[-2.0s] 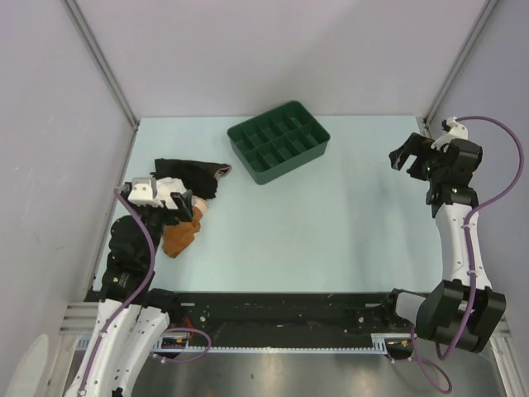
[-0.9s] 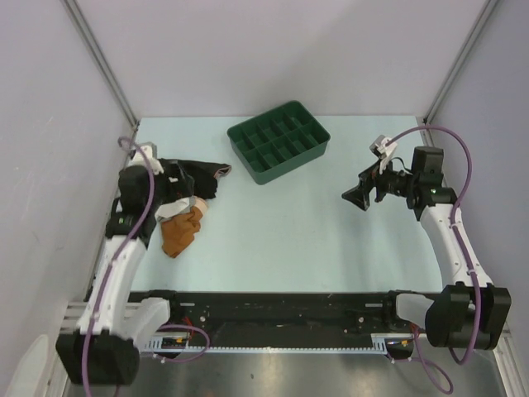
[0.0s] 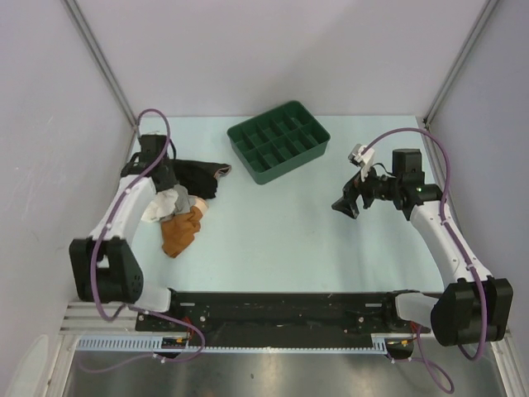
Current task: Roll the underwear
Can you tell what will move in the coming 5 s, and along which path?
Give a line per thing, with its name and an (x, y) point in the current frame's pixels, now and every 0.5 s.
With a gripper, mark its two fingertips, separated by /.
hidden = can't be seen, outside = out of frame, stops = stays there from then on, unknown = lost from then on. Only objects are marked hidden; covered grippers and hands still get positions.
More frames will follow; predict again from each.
white underwear: (160, 199) (203, 159) (318, 212) (314, 222) (312, 223) (312, 223) (312, 220) (313, 183) (315, 180) (314, 184) (314, 188)
robot's left gripper: (166, 186)/(166, 186) (207, 140)/(207, 140) (312, 180)/(312, 180) (259, 215)/(276, 216) (255, 234)/(272, 237) (283, 229)/(296, 228) (292, 223)/(292, 223) (293, 163)/(293, 163) (277, 292)/(285, 303) (263, 229)/(279, 237) (271, 219)/(285, 223)
robot's right gripper: (332, 206)/(345, 186) (332, 206)/(345, 186) (341, 201)/(356, 182) (338, 212)/(348, 190) (322, 218)/(327, 197) (321, 216)/(328, 202) (324, 205)/(324, 205) (336, 155)/(336, 155) (352, 260)/(352, 253) (343, 225)/(347, 217) (336, 222)/(341, 217)

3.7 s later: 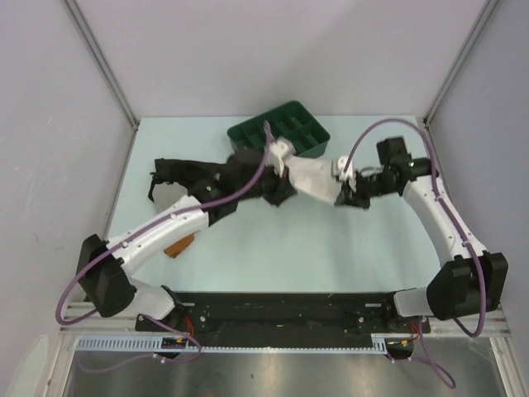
white underwear: (315, 178) (315, 182) (314, 186) (314, 190) (314, 194) (314, 198) (313, 202) (313, 206) (313, 210) (313, 214) (312, 218)
robot's left gripper: (296, 193)/(298, 194) (275, 270)/(287, 284) (264, 225)/(280, 231) (271, 218)/(284, 222) (278, 218)/(278, 218) (269, 207)/(269, 207) (258, 204)/(265, 205) (252, 206)/(265, 208) (253, 208)/(267, 210) stops
robot's right gripper: (335, 203)/(335, 203) (353, 254)/(354, 243) (341, 217)/(346, 211) (336, 223)/(340, 218) (334, 221)/(334, 221) (330, 206)/(330, 206) (329, 205)/(331, 203) (320, 203)/(323, 199) (316, 206)/(319, 203) (321, 199)/(321, 199) (336, 192)/(337, 192)

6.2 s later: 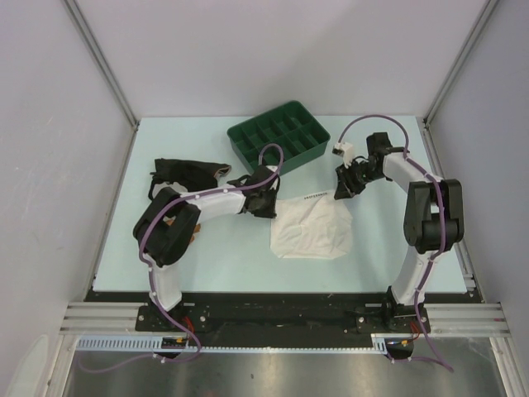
robot's left gripper: (271, 216)/(274, 216) (262, 213)/(262, 213) (254, 215)/(265, 217) (282, 251)/(290, 265) (288, 246)/(294, 260) (287, 258)/(287, 258) (279, 264)/(281, 267) (244, 232)/(261, 238) (239, 244)/(255, 246) stops
robot's right gripper: (335, 198)/(338, 195) (333, 200)/(336, 196) (337, 248)/(334, 236) (343, 266)/(337, 253) (342, 260)/(339, 252) (339, 263)/(339, 263) (339, 267)/(337, 262) (318, 217)/(319, 210) (275, 208)/(276, 200) (270, 213)/(270, 207) (266, 212)/(266, 212)

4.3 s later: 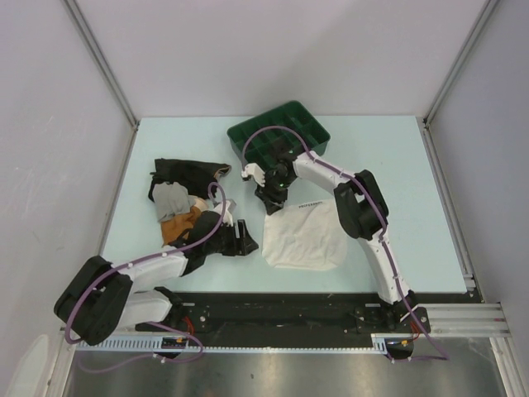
robot's left gripper: (242, 245)/(257, 245) (241, 242)/(256, 242) (240, 243)/(255, 243) (251, 235)/(266, 232) (257, 230)/(268, 228) (256, 219)/(266, 217) (257, 220)/(262, 219) (257, 226)/(257, 226) (254, 236)/(256, 236) (260, 242)/(265, 242) (273, 247)/(280, 248)
robot's right gripper: (269, 214)/(270, 206) (268, 213)/(268, 213) (260, 212)/(260, 210) (289, 206)/(290, 201) (324, 211)/(327, 206) (328, 207)/(332, 204) (331, 207)/(331, 206) (334, 210)/(334, 210) (338, 218)/(338, 218) (341, 215)/(341, 215) (328, 228)/(330, 225)

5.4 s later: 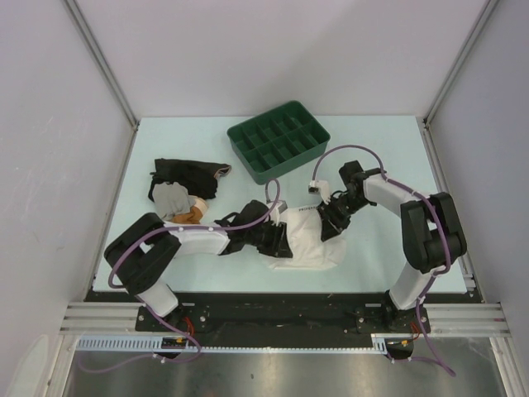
white underwear: (307, 239) (306, 241) (305, 243) (304, 244) (303, 246) (302, 248) (301, 250) (300, 247) (301, 239) (301, 234) (301, 232)
robot's left gripper: (285, 253)/(292, 255) (286, 254)/(293, 257) (288, 261)/(290, 262) (293, 261)/(293, 261) (287, 286)/(287, 286) (267, 247)/(280, 252) (250, 233)/(264, 234) (263, 228)/(263, 228) (257, 226)/(257, 226) (256, 219)/(256, 219) (248, 205)/(259, 205)
robot's right gripper: (322, 240)/(324, 237) (320, 243)/(323, 240) (321, 243)/(323, 240) (323, 244)/(325, 240) (325, 243)/(327, 239) (329, 229)/(332, 224) (324, 222)/(329, 217) (324, 221)/(329, 218) (326, 219)/(326, 219) (329, 198)/(329, 198) (342, 202)/(342, 202)

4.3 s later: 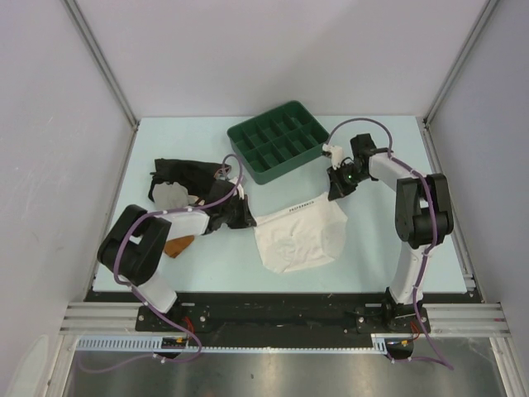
white underwear: (301, 235) (301, 233) (302, 231) (302, 229) (303, 228) (303, 226) (304, 224) (304, 222) (305, 220) stops
robot's left gripper: (255, 223)/(255, 223) (251, 213)/(259, 213) (248, 211)/(260, 210) (266, 215)/(277, 216) (277, 216)/(283, 217) (281, 217)/(281, 217) (267, 214)/(267, 214) (254, 212)/(264, 214) (264, 216)/(276, 217) (270, 217)/(270, 217) (277, 187)/(277, 187)
robot's right gripper: (329, 199)/(329, 199) (335, 200)/(335, 200) (355, 214)/(355, 214) (353, 213)/(354, 212) (359, 207)/(362, 206) (357, 204)/(361, 203) (343, 205)/(346, 202) (320, 210)/(324, 202) (315, 205)/(317, 196) (330, 208)/(333, 199) (345, 220)/(344, 205)

